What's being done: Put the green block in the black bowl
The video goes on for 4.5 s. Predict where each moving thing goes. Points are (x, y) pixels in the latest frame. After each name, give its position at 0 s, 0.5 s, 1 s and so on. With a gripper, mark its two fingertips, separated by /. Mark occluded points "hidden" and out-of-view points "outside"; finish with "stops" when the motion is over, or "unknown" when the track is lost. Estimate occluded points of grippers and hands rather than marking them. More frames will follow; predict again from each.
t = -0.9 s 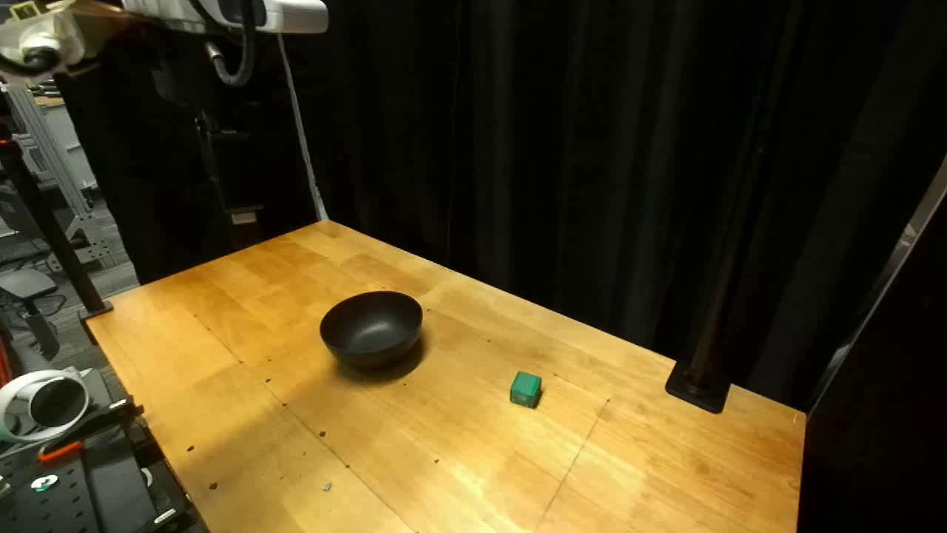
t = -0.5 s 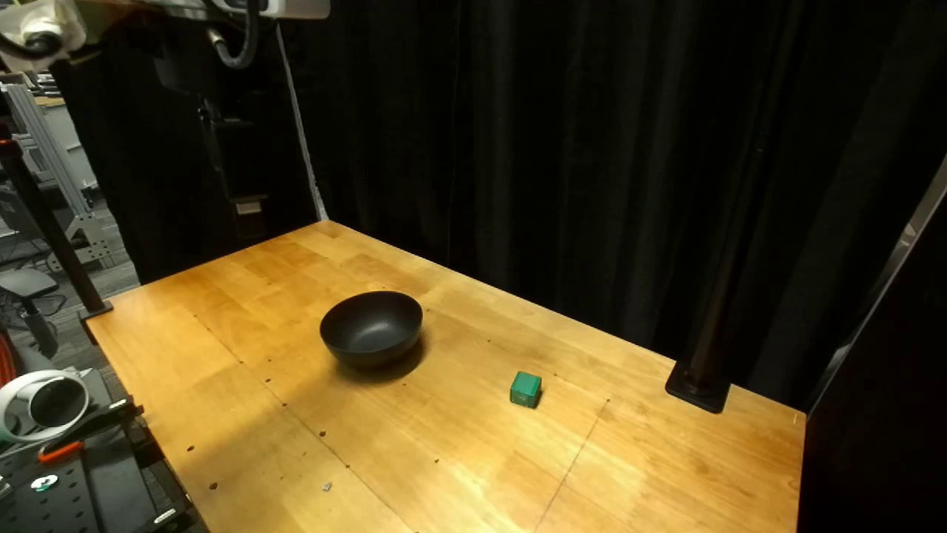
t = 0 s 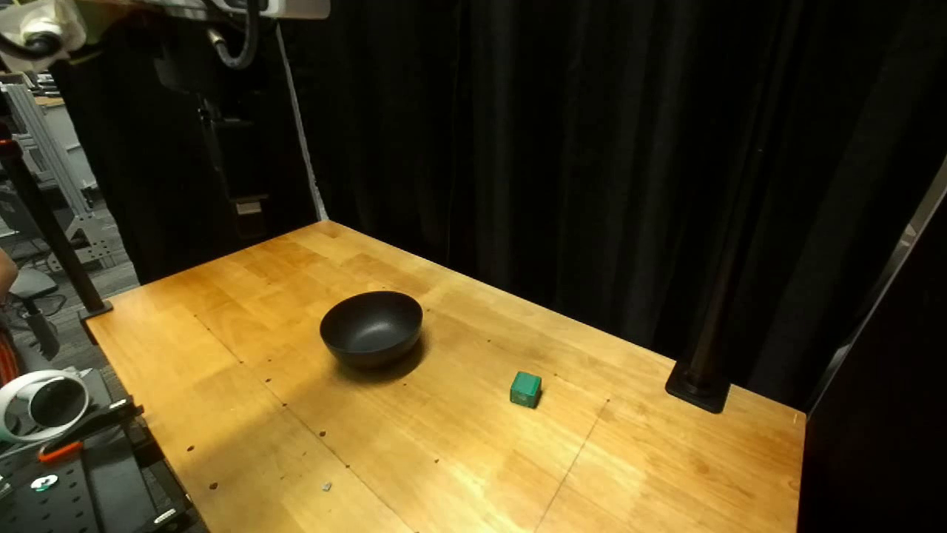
green block: (525, 389) (525, 389) (525, 389) (525, 389) (525, 389) (525, 389) (525, 389) (522, 387) (472, 346) (422, 305)
gripper: (253, 235)/(238, 198) (253, 235)/(238, 198) (308, 261)/(288, 225) (407, 306)/(387, 273) (476, 348)/(461, 311) (515, 387)/(507, 345) (523, 404)/(519, 362) (530, 411)/(529, 387) (537, 392)/(536, 371) (441, 320)/(442, 302)

